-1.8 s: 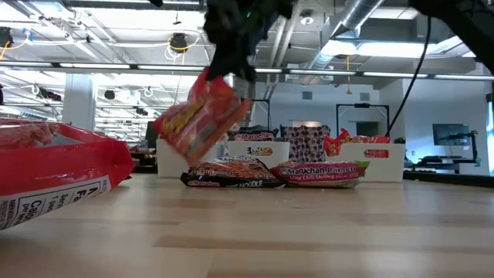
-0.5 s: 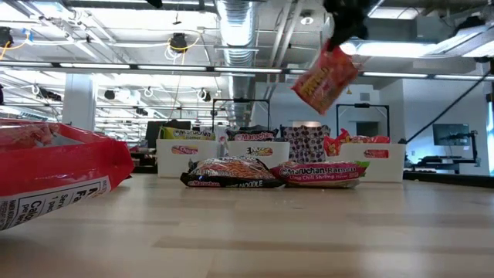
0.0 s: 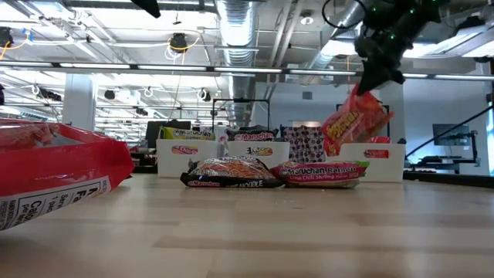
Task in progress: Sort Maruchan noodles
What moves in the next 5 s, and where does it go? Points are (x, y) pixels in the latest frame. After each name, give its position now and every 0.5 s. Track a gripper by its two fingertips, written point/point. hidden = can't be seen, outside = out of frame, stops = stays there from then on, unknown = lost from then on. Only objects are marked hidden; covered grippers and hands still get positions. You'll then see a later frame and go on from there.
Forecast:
red ramen packet: (356, 122) (366, 142) stops
robot's left gripper: (160, 15)/(160, 15) (158, 20)/(158, 20) (157, 23)/(157, 23) (157, 23)/(157, 23) (157, 23)/(157, 23) (157, 23)/(157, 23) (158, 23)/(158, 23) (147, 30)/(150, 29) (132, 34)/(141, 28) (121, 44)/(127, 36) (119, 49)/(124, 40)
robot's right gripper: (355, 93)/(355, 93) (367, 123)/(368, 123) (367, 122)/(372, 123) (369, 106)/(377, 110) (368, 143)/(376, 146) (363, 150)/(371, 151) (362, 125)/(370, 129) (360, 104)/(367, 109) (366, 98)/(374, 105) (390, 78)/(400, 88) (467, 49)/(479, 63)

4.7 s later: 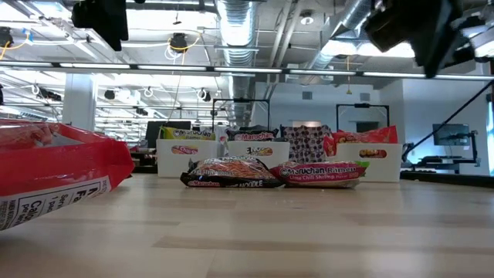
black Fire Noodle packet: hidden hidden hidden hidden (86, 169) (101, 168) (113, 167) (115, 168) (117, 168) (133, 170) (117, 164)
robot's left gripper: (121, 49)/(127, 40) (109, 64)/(114, 57) (89, 113)/(95, 109) (67, 153)/(76, 150) (61, 166)/(71, 165) (82, 163)/(82, 163) (123, 121)/(123, 121) (115, 119)/(116, 117) (121, 132)/(127, 125) (108, 173)/(115, 172) (106, 166)/(106, 166)
robot's right gripper: (419, 65)/(429, 77) (484, 47)/outside (490, 46)/outside (480, 50)/(492, 63) (467, 53)/(479, 66) (451, 58)/(464, 70) (424, 62)/(437, 74) (398, 57)/(408, 70) (397, 57)/(408, 70) (396, 57)/(407, 70) (373, 60)/(385, 72)

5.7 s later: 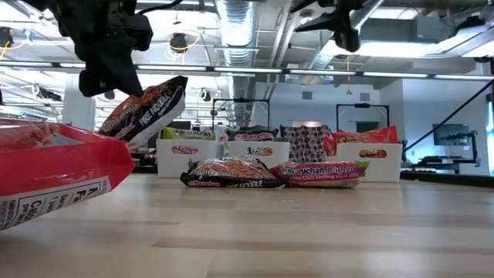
black Fire Noodle packet: (143, 116) (145, 117) (143, 116) (142, 123) (158, 161) (161, 166) (161, 166) (161, 166) (154, 163) (151, 162) (149, 160)
robot's left gripper: (141, 96)/(141, 96) (145, 94)/(145, 94) (145, 94)/(145, 94) (145, 94)/(145, 94) (153, 92)/(153, 92) (136, 100)/(136, 100) (103, 134)/(105, 132) (102, 163)/(104, 162) (111, 185)/(114, 184) (113, 184)/(114, 183) (123, 181)/(123, 180)
robot's right gripper: (288, 12)/(294, 32) (237, 43)/(247, 71) (198, 73)/(206, 102) (163, 75)/(170, 106) (164, 96)/(169, 107) (164, 84)/(171, 103) (188, 116)/(210, 148) (189, 138)/(211, 163) (175, 153)/(196, 179) (170, 141)/(188, 167) (173, 145)/(174, 147)

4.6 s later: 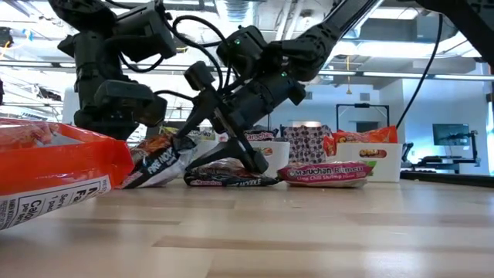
black Fire Noodle packet: (151, 162) (149, 160) (177, 136) (212, 108) (254, 104) (255, 106) (248, 121) (248, 122) (248, 123) (253, 127) (258, 132)
robot's left gripper: (116, 183)/(117, 182) (122, 180)/(122, 180) (133, 134)/(133, 133) (189, 87)/(189, 87) (207, 65)/(208, 65) (205, 64)/(205, 64) (202, 69)/(202, 69) (195, 79)/(195, 79) (191, 84)/(192, 83) stops
robot's right gripper: (171, 142)/(189, 167) (173, 143)/(174, 145) (198, 105)/(199, 107) (226, 88)/(227, 89) (262, 75)/(262, 75) (259, 79)/(259, 79) (264, 111)/(264, 112) (257, 94)/(258, 95) (255, 98)/(256, 98) (248, 94)/(249, 95) (262, 124)/(263, 125)

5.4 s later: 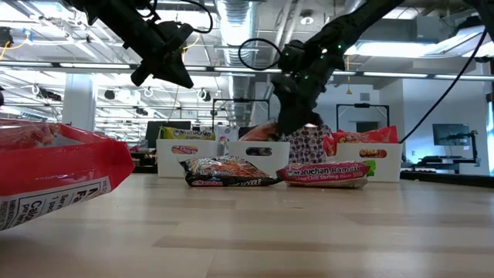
black Fire Noodle packet: (262, 136) (263, 136) (263, 136) (260, 142) stops
robot's left gripper: (191, 86)/(192, 86) (191, 86)/(192, 85) (191, 86)/(192, 85) (191, 86)/(191, 86) (190, 88)/(190, 87) (189, 90)/(189, 89) (194, 86)/(196, 83) (195, 82)/(200, 72) (193, 82)/(198, 72) stops
robot's right gripper: (274, 129)/(280, 135) (266, 92)/(273, 100) (257, 97)/(263, 106) (259, 132)/(267, 139) (259, 146)/(268, 152) (264, 104)/(271, 113) (274, 78)/(280, 91) (324, 85)/(332, 99) (360, 83)/(365, 97) (338, 144)/(341, 148) (338, 179)/(342, 176)

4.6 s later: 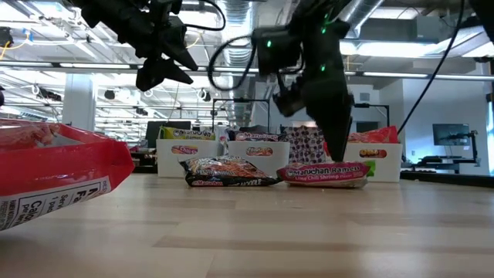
pink lime chili shrimp ramen packet: (325, 175) (321, 174) (320, 173) (327, 171) (347, 175) (364, 178) (364, 178) (364, 178) (354, 178) (342, 179) (327, 160)
robot's left gripper: (192, 81)/(196, 70) (191, 82)/(195, 72) (191, 82)/(195, 72) (191, 82)/(195, 72) (191, 82)/(195, 71) (191, 81)/(195, 68) (175, 93)/(180, 81) (177, 93)/(182, 82) stops
robot's right gripper: (339, 161)/(342, 161) (332, 181)/(337, 177) (332, 179)/(332, 179) (339, 152)/(340, 152) (331, 102)/(331, 102) (325, 99)/(327, 103) (407, 131)/(407, 138) (363, 123)/(368, 136) (359, 155)/(362, 167) (376, 190)/(380, 201) (356, 171)/(356, 171)

